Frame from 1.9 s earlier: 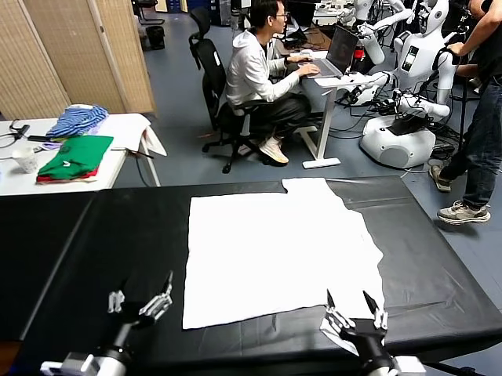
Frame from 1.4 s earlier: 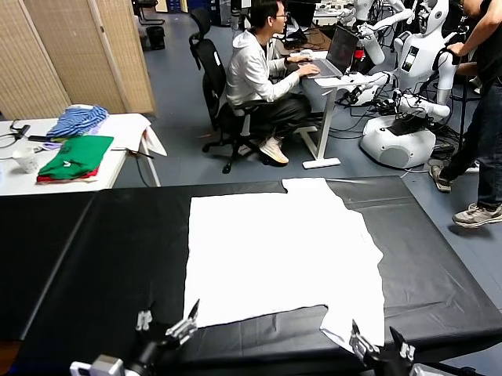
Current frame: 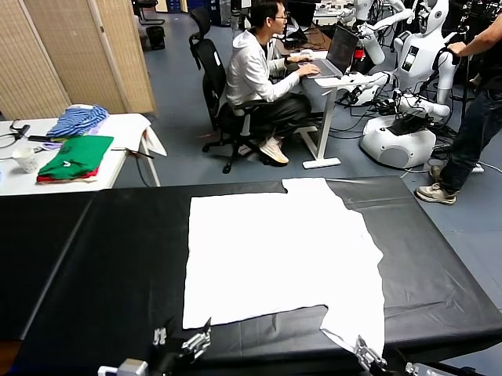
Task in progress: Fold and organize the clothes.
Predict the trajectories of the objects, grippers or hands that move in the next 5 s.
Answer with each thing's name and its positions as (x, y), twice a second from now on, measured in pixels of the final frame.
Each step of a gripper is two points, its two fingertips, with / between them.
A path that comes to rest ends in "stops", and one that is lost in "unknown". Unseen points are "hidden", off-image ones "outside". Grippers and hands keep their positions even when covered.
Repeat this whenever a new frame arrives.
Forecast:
white T-shirt: (285, 255) (285, 255) (285, 255) (286, 256) (286, 257) (285, 261) (282, 277) (280, 272) (279, 261) (279, 252) (278, 250)
robot's left gripper: (180, 313)/(214, 316) (178, 315)/(209, 317) (182, 317)/(209, 319) (190, 318)/(206, 319) (195, 323)/(204, 323) (196, 331)/(199, 331) (177, 337)/(180, 337) (179, 318)/(182, 318) (181, 302)/(184, 302) (186, 287)/(189, 287) (187, 279)/(190, 279)
robot's right gripper: (391, 345)/(356, 330) (383, 343)/(360, 333) (379, 343)/(365, 337) (375, 343)/(371, 342) (376, 343)/(373, 341) (382, 366)/(379, 364) (384, 352)/(381, 351) (386, 313)/(383, 311) (385, 263)/(382, 261) (376, 251)/(373, 250) (366, 242)/(363, 241)

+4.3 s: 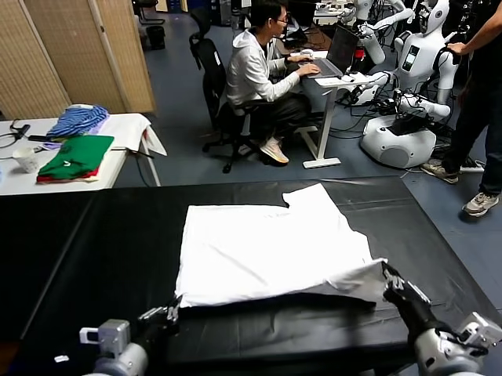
robot's left gripper: (184, 293)/(187, 293) (186, 281)/(189, 281) (191, 274)/(193, 274) (191, 263)/(194, 264) (190, 258)/(193, 258) (193, 258)/(196, 258) (173, 255)/(203, 255) (168, 270)/(199, 275) (165, 270)/(196, 274) (173, 279)/(198, 281) (185, 285)/(192, 286)
robot's right gripper: (380, 254)/(377, 252) (369, 246)/(366, 245) (363, 240)/(360, 239) (363, 240)/(360, 239) (363, 239)/(361, 238) (363, 239)/(357, 237) (382, 246)/(354, 235) (383, 268)/(351, 264) (383, 285)/(351, 282) (377, 287)/(356, 284) (369, 290)/(365, 289)

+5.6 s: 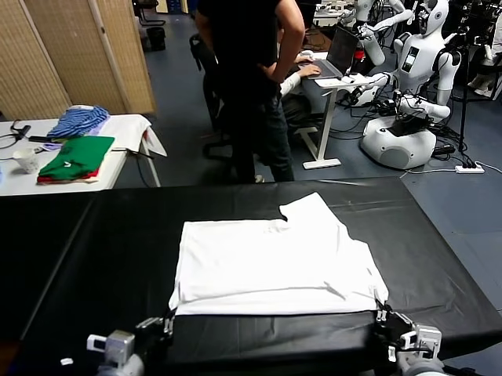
white T-shirt: (278, 264) (278, 274) (276, 281) stops
robot's left gripper: (178, 318)/(181, 318) (177, 342)/(180, 343) (166, 335)/(181, 338) (139, 314)/(176, 320) (152, 267)/(186, 272) (165, 240)/(195, 246) (167, 237)/(196, 241) (164, 236)/(192, 239) (166, 238)/(194, 240) stops
robot's right gripper: (379, 307)/(375, 306) (381, 314)/(377, 313) (391, 310)/(362, 307) (403, 291)/(364, 290) (384, 240)/(351, 240) (358, 213)/(329, 214) (334, 201)/(308, 203) (326, 199)/(301, 200) (323, 201)/(299, 203) (317, 204)/(303, 204) (310, 207)/(308, 207)

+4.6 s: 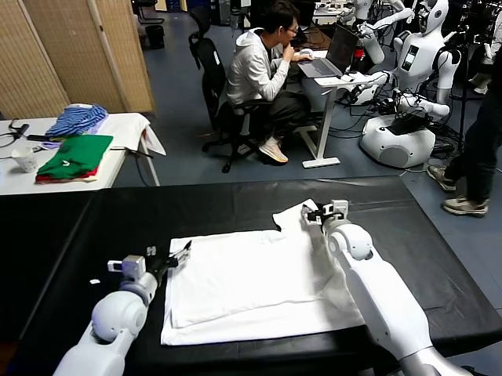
white T-shirt: (275, 280) (275, 280) (275, 281) (275, 281) (275, 282) (275, 283) (275, 288) (275, 295) (275, 299) stops
robot's left gripper: (168, 239)/(195, 241) (168, 241)/(195, 242) (171, 241)/(194, 242) (183, 242)/(187, 242) (186, 239)/(189, 239) (181, 242)/(184, 242) (176, 252)/(179, 252) (176, 273)/(179, 273) (175, 281)/(178, 281) (177, 290)/(180, 290) (178, 291)/(181, 291)
robot's right gripper: (315, 205)/(304, 205) (310, 207)/(308, 207) (312, 208)/(310, 208) (315, 206)/(313, 206) (321, 201)/(318, 201) (328, 208)/(325, 208) (342, 229)/(339, 229) (350, 250)/(347, 250) (355, 264)/(352, 264) (359, 267)/(355, 267) (359, 268)/(356, 268)

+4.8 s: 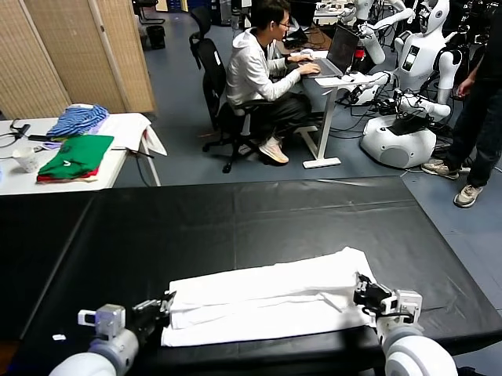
white T-shirt: (276, 300) (276, 300) (276, 300) (276, 300) (276, 300) (272, 298) (241, 292) (212, 288) (221, 286) (237, 286) (247, 286)
robot's left gripper: (177, 291)/(180, 291) (173, 290)/(191, 292) (162, 298)/(194, 302) (168, 305)/(199, 309) (178, 304)/(197, 306) (185, 296)/(189, 297) (148, 280)/(152, 281) (117, 268)/(121, 269) (174, 260)/(178, 261) (221, 257)/(225, 258) (259, 255)/(263, 257)
robot's right gripper: (359, 269)/(356, 269) (361, 269)/(353, 268) (374, 269)/(340, 265) (374, 270)/(339, 265) (372, 272)/(338, 267) (372, 276)/(338, 270) (374, 274)/(340, 267) (376, 276)/(342, 269) (381, 283)/(347, 276) (386, 292)/(351, 283) (384, 295)/(349, 286)

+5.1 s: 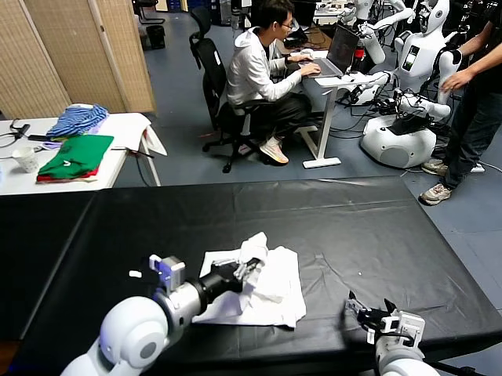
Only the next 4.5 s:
robot's left gripper: (264, 257)/(267, 259) (273, 264)/(276, 266) (275, 271)/(279, 273) (276, 260)/(306, 275) (251, 252)/(280, 267) (211, 262)/(242, 277) (208, 272)/(239, 287) stops
robot's right gripper: (384, 296)/(349, 286) (384, 297)/(349, 287) (381, 297)/(346, 287) (381, 297)/(346, 287) (357, 269)/(322, 265) (308, 274)/(275, 273) (292, 273)/(268, 271) (285, 265)/(282, 265) (292, 251)/(289, 250) (303, 257)/(286, 254)

